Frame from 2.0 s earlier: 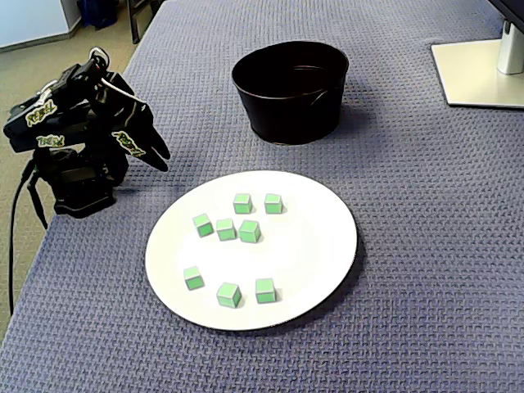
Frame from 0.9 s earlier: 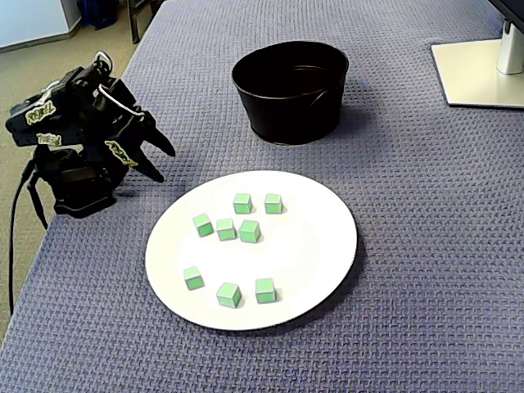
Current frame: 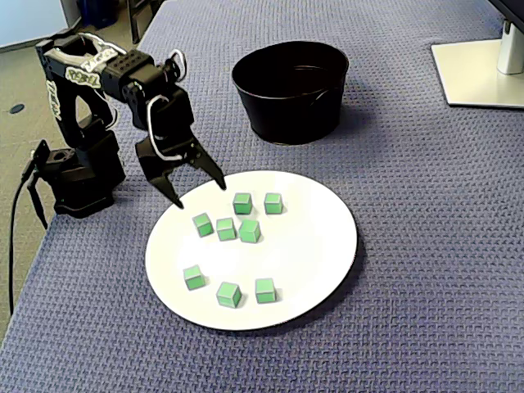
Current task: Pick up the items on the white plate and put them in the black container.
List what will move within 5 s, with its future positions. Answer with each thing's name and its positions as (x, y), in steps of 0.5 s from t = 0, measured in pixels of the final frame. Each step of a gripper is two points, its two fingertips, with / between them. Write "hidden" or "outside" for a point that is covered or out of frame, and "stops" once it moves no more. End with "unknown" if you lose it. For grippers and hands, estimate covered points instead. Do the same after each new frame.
small green cube: (203, 225) (203, 225) (203, 225) (200, 228) (190, 165) hidden hidden hidden hidden hidden hidden
gripper: (181, 214)/(209, 207) (178, 232)/(202, 228) (184, 234)/(201, 230) (187, 235)/(190, 235) (181, 189)/(184, 188) outside (291, 65)/(292, 63) (285, 103)/(295, 95) (249, 46)/(273, 21) (211, 155)/(240, 155) (205, 185)/(232, 190)

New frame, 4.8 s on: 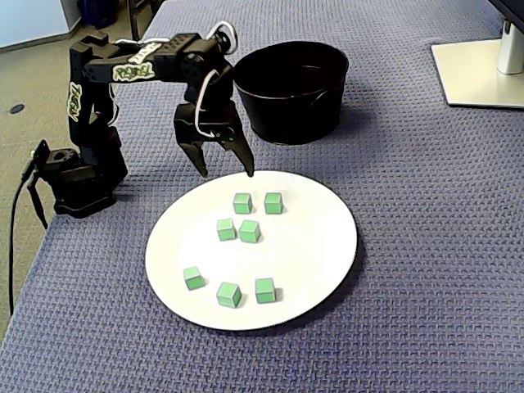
small green cube: (242, 203) (242, 203) (239, 204) (235, 205) (226, 180) hidden (263, 25) (271, 44) (286, 75) (297, 100) (297, 100)
gripper: (200, 177)/(228, 182) (210, 194)/(236, 199) (212, 200)/(236, 205) (217, 203)/(225, 204) (217, 196)/(220, 197) (209, 63)/(212, 60) (238, 4)/(239, 1) (275, 80)/(276, 78) (263, 61)/(287, 38) (256, 174)/(299, 171) (249, 215)/(290, 222)

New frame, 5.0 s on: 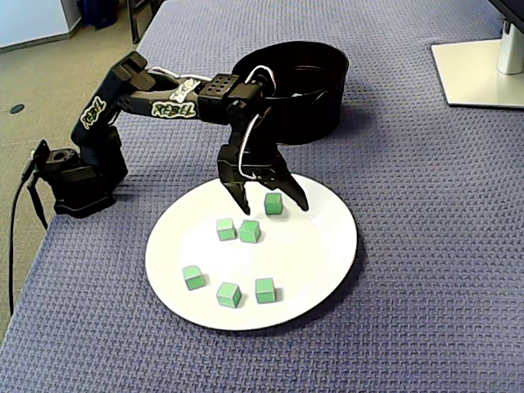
small green cube: (273, 204) (273, 204) (277, 203) (259, 160) hidden hidden (282, 99) stops
gripper: (249, 215)/(290, 222) (262, 216)/(292, 220) (265, 213)/(268, 214) (247, 166)/(250, 165) outside (270, 68)/(271, 66) (265, 74)/(284, 51) (207, 102)/(254, 79) (179, 188)/(229, 183) (170, 225)/(211, 221) (185, 233)/(220, 231)

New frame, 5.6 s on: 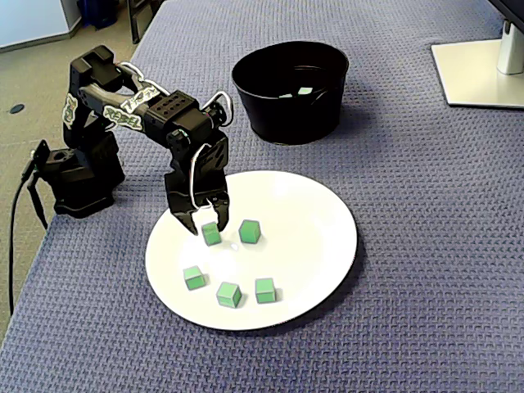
small green cube: (211, 234) (205, 197) (203, 59) (260, 21) (281, 80) (286, 97) stops
gripper: (195, 236)/(202, 236) (198, 232)/(201, 232) (194, 60)/(197, 57) (260, 6)/(261, 3) (278, 89)/(280, 85) (243, 62)/(269, 30) (143, 183)/(189, 169) (164, 254)/(213, 245) (177, 279)/(222, 269) (177, 286)/(212, 278) (179, 289)/(186, 288)

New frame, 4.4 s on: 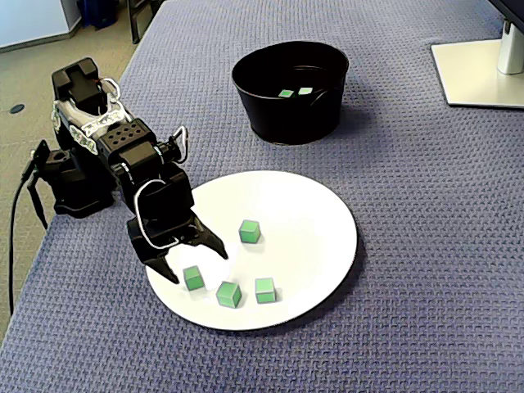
small green cube: (193, 278) (193, 278) (183, 271) hidden hidden (260, 75) hidden hidden hidden hidden hidden
gripper: (178, 286)/(213, 278) (179, 289)/(195, 285) (175, 282)/(179, 281) outside (269, 26)/(268, 24) (267, 84)/(268, 66) (237, 46)/(264, 5) (222, 151)/(268, 130) (213, 213)/(256, 221) (219, 224)/(260, 237) (226, 234)/(253, 242)

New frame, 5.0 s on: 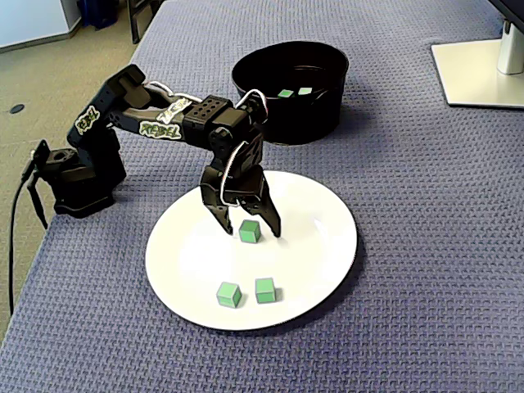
small green cube: (286, 97) (286, 97) (286, 97) (286, 97) (286, 97) (276, 100) (270, 102) stops
small green cube: (250, 231) (230, 209) (215, 191) hidden (273, 66) (283, 81) (290, 90) stops
gripper: (226, 234)/(253, 242) (229, 234)/(232, 235) (176, 156)/(179, 154) outside (271, 52)/(272, 50) (272, 84)/(281, 63) (219, 99)/(234, 77) (191, 254)/(218, 230) (206, 326)/(232, 305) (212, 324)/(236, 304) (212, 319)/(235, 299)

